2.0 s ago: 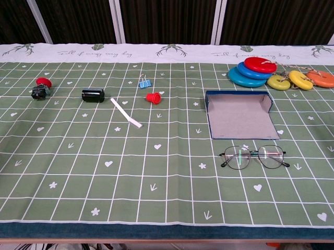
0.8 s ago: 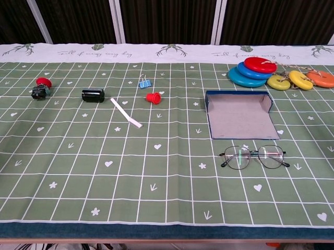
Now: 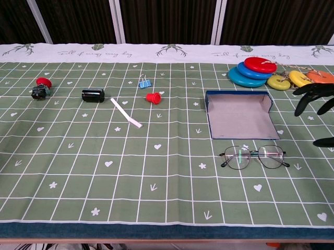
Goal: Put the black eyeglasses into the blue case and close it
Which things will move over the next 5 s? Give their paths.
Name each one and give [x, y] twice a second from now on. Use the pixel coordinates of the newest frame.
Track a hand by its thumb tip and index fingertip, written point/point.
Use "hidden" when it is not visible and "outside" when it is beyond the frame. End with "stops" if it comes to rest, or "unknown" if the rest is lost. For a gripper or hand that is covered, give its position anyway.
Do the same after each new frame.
black eyeglasses: [255, 157] [255, 157] [255, 157] [254, 157] [254, 156] [254, 156] [254, 156] [254, 155] [253, 155] [254, 144] [256, 119]
right robot hand: [314, 143]/[296, 115] [279, 146]/[271, 130] [264, 153]/[259, 139] [256, 152]/[254, 143] [254, 151]/[254, 143] [252, 151]/[253, 144] [250, 152]/[251, 145] [250, 151]/[252, 146] [250, 150]/[252, 148] [251, 140]/[253, 138] [254, 114]/[255, 112]

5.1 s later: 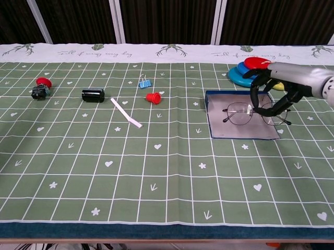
black eyeglasses: [257, 114] [253, 103] [246, 106] [244, 106] [240, 104] stops
right robot hand: [254, 109]/[256, 107] [250, 98]/[251, 96] [243, 102]/[244, 100] [241, 101]/[242, 100] [238, 100]/[239, 99] [237, 101]/[238, 99] [240, 102]/[239, 99] [244, 98]/[235, 81] [258, 101]/[240, 66] [270, 130]/[252, 94] [265, 140]/[248, 110]

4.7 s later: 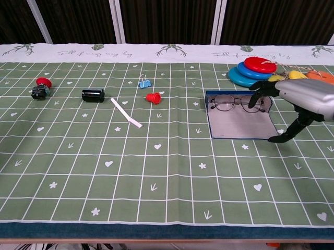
black eyeglasses: [238, 104] [238, 104] [238, 104] [238, 104] [238, 103] [237, 102] [235, 98] [235, 97] [235, 96] [235, 97] [231, 104]
blue glasses case: [241, 115] [241, 115] [241, 115] [241, 115] [241, 114] [240, 112] [236, 104] [236, 101] [236, 101] [236, 101] [234, 108]
right robot hand: [269, 140]/[250, 107] [262, 141]/[247, 113] [257, 141]/[246, 117] [255, 142]/[245, 120] [255, 140]/[247, 123] [254, 136]/[247, 123] [251, 124]/[244, 115] [245, 111]/[239, 102] [239, 107]/[236, 101] [238, 109]/[237, 104] [236, 115]/[236, 110]

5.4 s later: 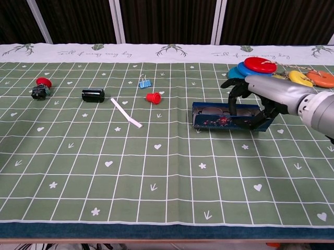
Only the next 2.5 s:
blue glasses case: [232, 116] [224, 123] [217, 119] [218, 113] stops
right robot hand: [233, 121]/[233, 116] [226, 116]/[226, 109] [219, 110]/[218, 103] [218, 102]/[216, 92] [214, 98]/[205, 70] [223, 87]/[211, 47]

